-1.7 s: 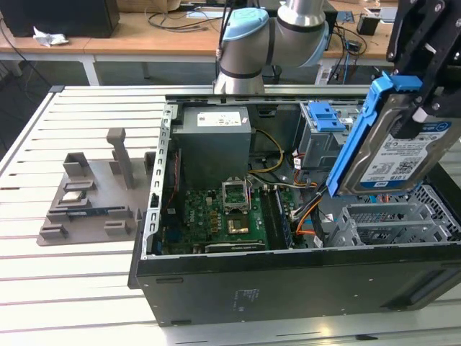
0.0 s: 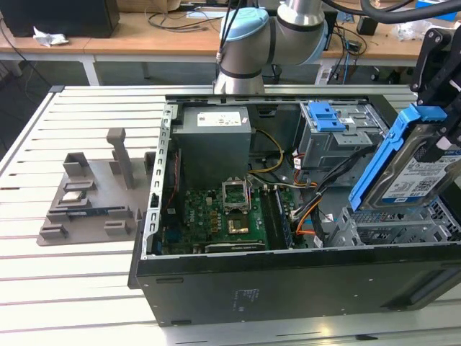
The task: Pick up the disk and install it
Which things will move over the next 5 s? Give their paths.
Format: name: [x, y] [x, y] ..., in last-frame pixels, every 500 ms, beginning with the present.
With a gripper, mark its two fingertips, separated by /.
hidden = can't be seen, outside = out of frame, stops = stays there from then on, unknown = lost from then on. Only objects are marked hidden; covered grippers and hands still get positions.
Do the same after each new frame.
hard disk in blue caddy: [416, 161] [415, 164] [415, 167] [415, 170] [411, 177] [405, 186] [398, 197] [387, 213] [377, 230] stops
gripper: [414, 141]/[427, 159] [416, 144]/[428, 162] [414, 149]/[426, 167] [413, 153]/[425, 170] [409, 158]/[420, 176] [402, 168]/[413, 185] [397, 175]/[407, 193] [394, 179]/[404, 196] [393, 176]/[406, 198] [399, 187]/[399, 188] [400, 186]/[400, 186]

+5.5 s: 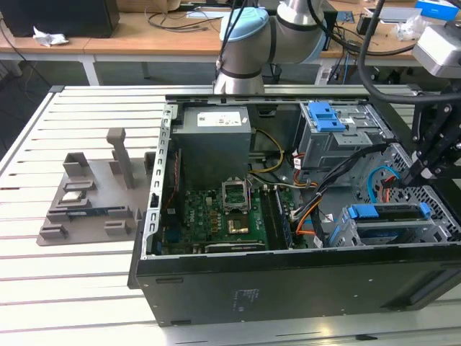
gripper: [414, 183]/[414, 183] [420, 183]/[420, 183] [420, 183]/[420, 183] [420, 183]/[420, 183] [415, 175]/[426, 191] [413, 169]/[422, 184] [408, 171]/[417, 185] [405, 171]/[414, 185] [406, 174]/[412, 183] stops

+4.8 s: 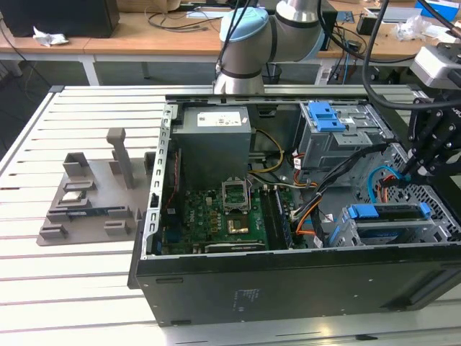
multicolored SATA power cable: [388, 187] [392, 191] [394, 194] [395, 195] stops
gripper: [408, 177]/[411, 181] [413, 183]/[415, 187] [418, 194]/[421, 198] [416, 195]/[419, 200] [413, 198]/[416, 202] [410, 200]/[413, 204] [410, 199]/[412, 204] [409, 201]/[412, 205] stops

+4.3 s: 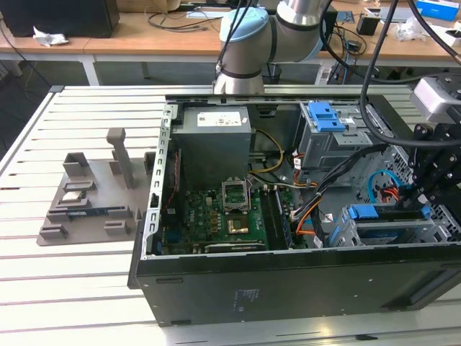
gripper: [408, 202]/[411, 206] [407, 200]/[412, 209] [410, 195]/[415, 204] [417, 191]/[417, 191] [424, 181]/[424, 181] [425, 180]/[425, 181] [425, 180]/[425, 181] [421, 175]/[428, 187] [410, 180]/[417, 192] [406, 182]/[414, 194] [409, 186]/[411, 190]

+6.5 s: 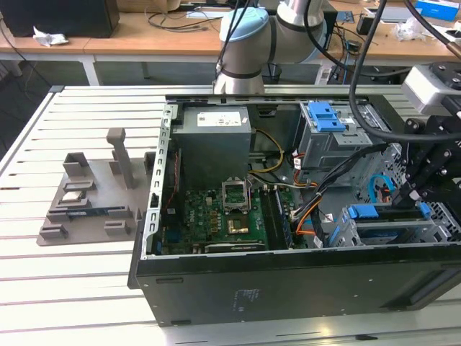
gripper: [402, 202]/[403, 203] [404, 200]/[405, 200] [403, 204]/[404, 204] [402, 204]/[402, 204] [400, 204]/[400, 204] [399, 205]/[399, 205] [397, 203]/[397, 204] [397, 204]/[397, 204] [398, 204]/[398, 204] [396, 202]/[399, 206] [402, 193]/[405, 197]

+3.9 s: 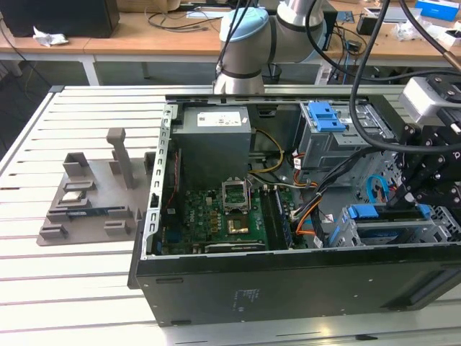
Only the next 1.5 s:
gripper: [398, 204]/[398, 204] [397, 204]/[398, 204] [400, 196]/[403, 201] [409, 187]/[409, 188]

